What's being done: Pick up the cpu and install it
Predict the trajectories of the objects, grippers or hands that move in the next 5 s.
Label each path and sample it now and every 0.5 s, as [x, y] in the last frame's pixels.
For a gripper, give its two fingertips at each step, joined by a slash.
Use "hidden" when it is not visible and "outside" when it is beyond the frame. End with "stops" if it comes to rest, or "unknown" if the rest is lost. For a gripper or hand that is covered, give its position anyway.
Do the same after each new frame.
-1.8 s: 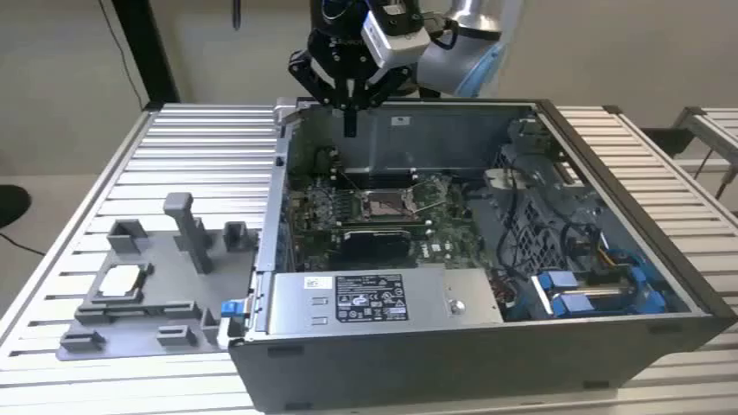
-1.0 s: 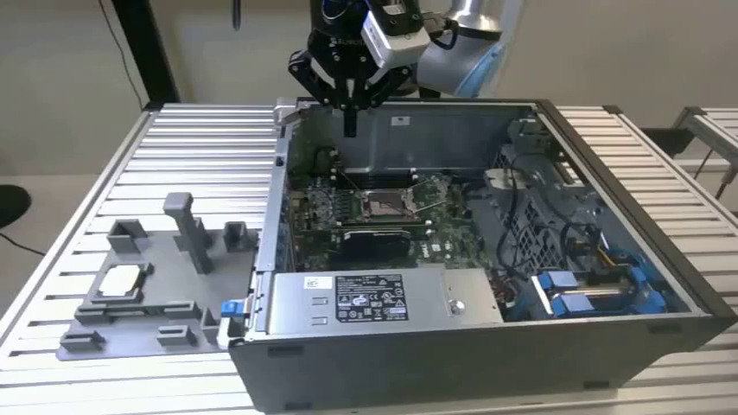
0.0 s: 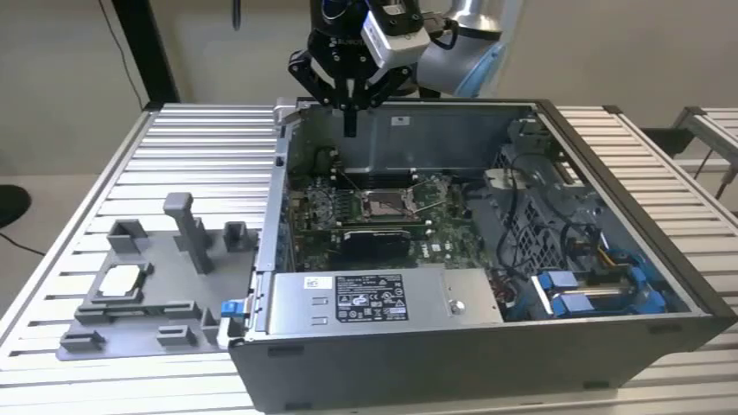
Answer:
gripper: [351, 134]/[351, 134] [349, 135]/[349, 135] [343, 135]/[343, 135] [338, 136]/[338, 136] [334, 137]/[334, 137] [328, 142]/[328, 142] [316, 147]/[316, 147] [300, 153]/[300, 153] [282, 157]/[282, 157] [265, 161]/[265, 161] [250, 163]/[250, 163]

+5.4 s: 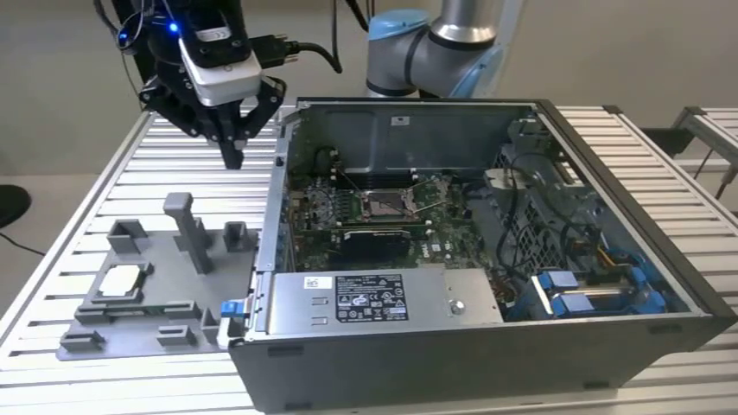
gripper: [238, 164]/[238, 164] [218, 165]/[218, 165] [195, 166]/[195, 166] [173, 167]/[173, 167] [150, 168]/[150, 168] [128, 168]/[128, 168] [108, 164]/[108, 164] [89, 160]/[89, 160] [75, 155]/[75, 155] stops

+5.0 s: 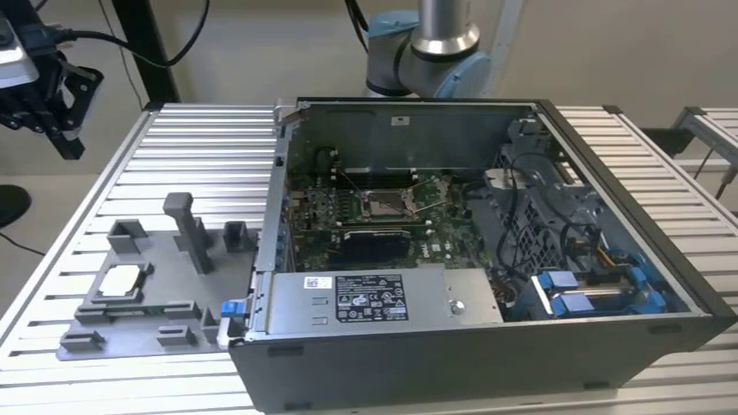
gripper: [74, 153]/[74, 153] [64, 154]/[64, 154] [60, 154]/[60, 154] [58, 154]/[58, 154] [58, 154]/[58, 154] [73, 150]/[39, 151] [95, 143]/[8, 147] [96, 144]/[9, 148] [99, 148]/[12, 152] [102, 152]/[17, 156] [104, 156]/[20, 160]

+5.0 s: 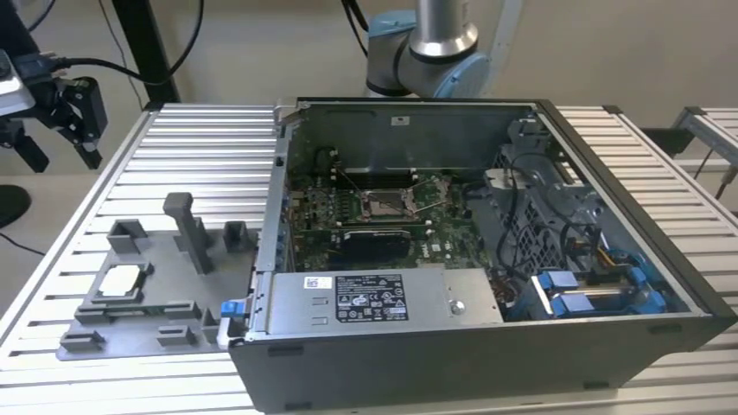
gripper: [104, 156]/[20, 160] [107, 160]/[24, 164] [109, 164]/[27, 168] [112, 169]/[30, 173] [114, 174]/[34, 178] [116, 177]/[37, 182] [118, 180]/[40, 185] [120, 184]/[42, 188] [122, 187]/[45, 192] [124, 191]/[47, 195] [126, 195]/[50, 199]

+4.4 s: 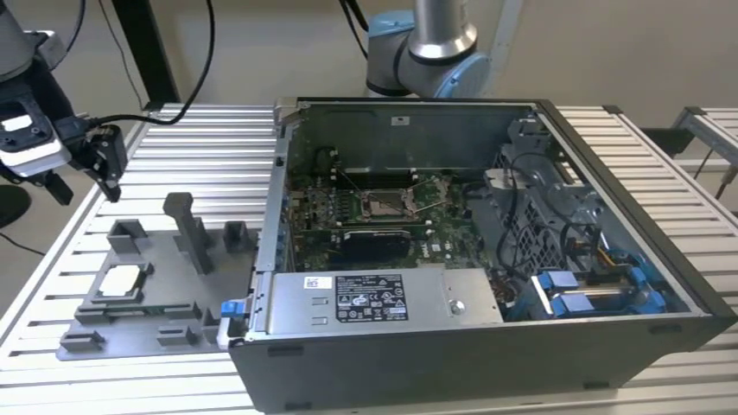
gripper: [123, 190]/[47, 195] [125, 195]/[50, 199] [127, 197]/[52, 201] [129, 198]/[54, 203] [131, 201]/[58, 205] [134, 203]/[61, 207] [135, 207]/[63, 211] [138, 212]/[68, 213] [139, 213]/[69, 214] stops

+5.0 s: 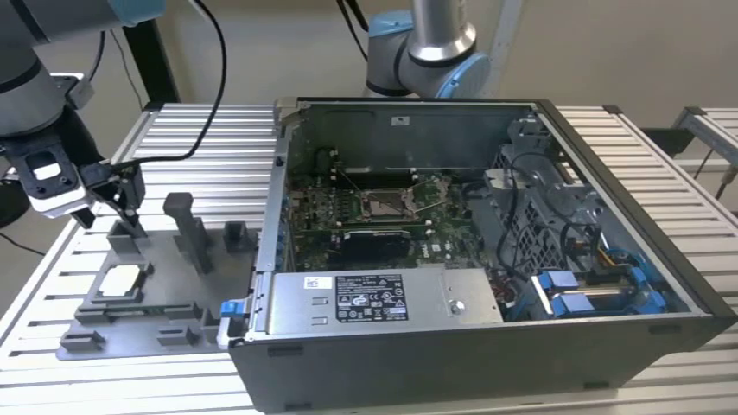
gripper: [140, 218]/[71, 219] [140, 220]/[70, 221] [140, 221]/[71, 223] [141, 227]/[73, 229] [141, 235]/[72, 237] [140, 243]/[71, 244] [141, 249]/[72, 250] [142, 253]/[74, 254] [143, 257]/[76, 257] [144, 261]/[77, 261] [145, 264]/[79, 264]

